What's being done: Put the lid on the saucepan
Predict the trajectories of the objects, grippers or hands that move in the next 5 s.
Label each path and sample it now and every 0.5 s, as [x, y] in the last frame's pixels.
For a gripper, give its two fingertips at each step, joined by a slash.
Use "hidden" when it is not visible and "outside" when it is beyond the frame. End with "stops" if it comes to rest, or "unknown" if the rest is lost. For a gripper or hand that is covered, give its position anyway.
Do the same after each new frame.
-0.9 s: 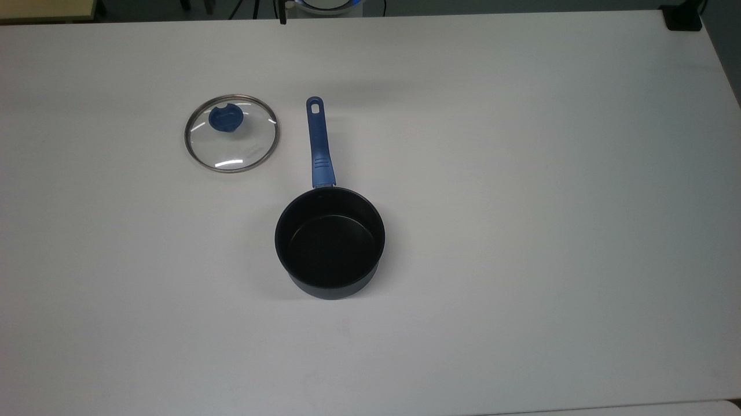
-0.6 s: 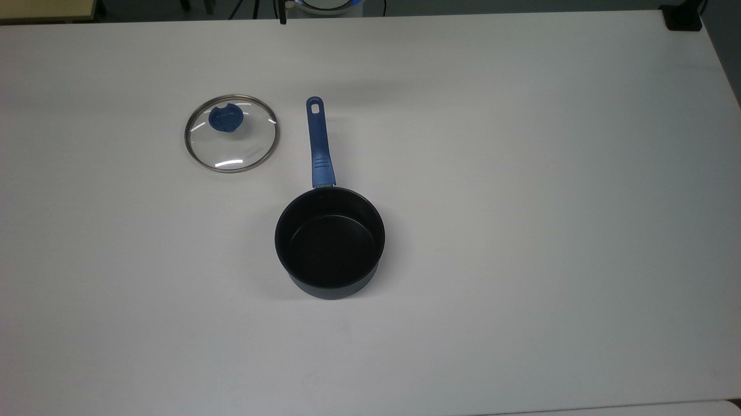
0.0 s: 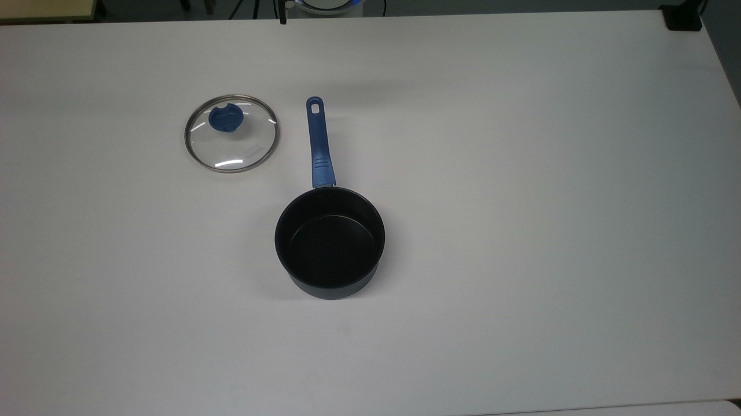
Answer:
glass lid with blue knob: [232, 133] [232, 133] [232, 133] [232, 133] [232, 133] [232, 133] [232, 133] [235, 133] [230, 127] [216, 120] [243, 159]
gripper: [215, 13]/[281, 22] [215, 13]/[281, 22] [215, 13]/[281, 22] [214, 13]/[280, 21] [186, 14]/[253, 10] [143, 19]/[200, 3] [168, 81]/[218, 71] [207, 123]/[256, 120] [220, 134]/[253, 134] [168, 105]/[204, 107] [217, 158]/[256, 165]

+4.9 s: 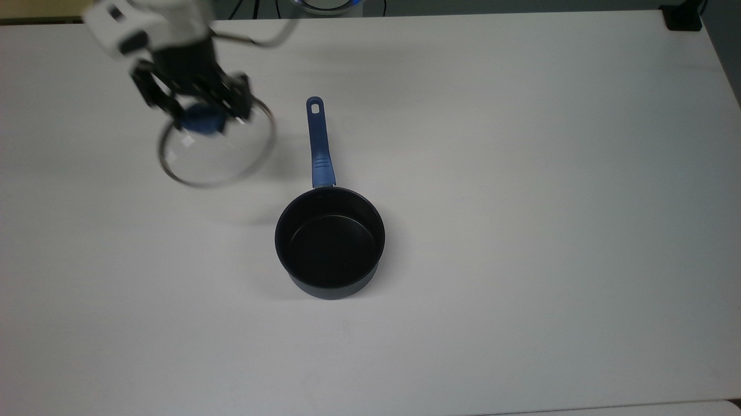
glass lid with blue knob: [217, 139] [311, 211] [319, 224] [323, 230] [327, 232] [330, 235] [335, 247] stops
gripper: [185, 131]/[225, 137] [281, 201]/[318, 210] [294, 214]/[330, 225] [296, 219]/[331, 231] [301, 220]/[336, 232] [301, 221]/[337, 233] [314, 236]/[349, 248] [308, 237]/[348, 251] [279, 182]/[337, 205] [221, 35]/[286, 53] [223, 9]/[290, 14]

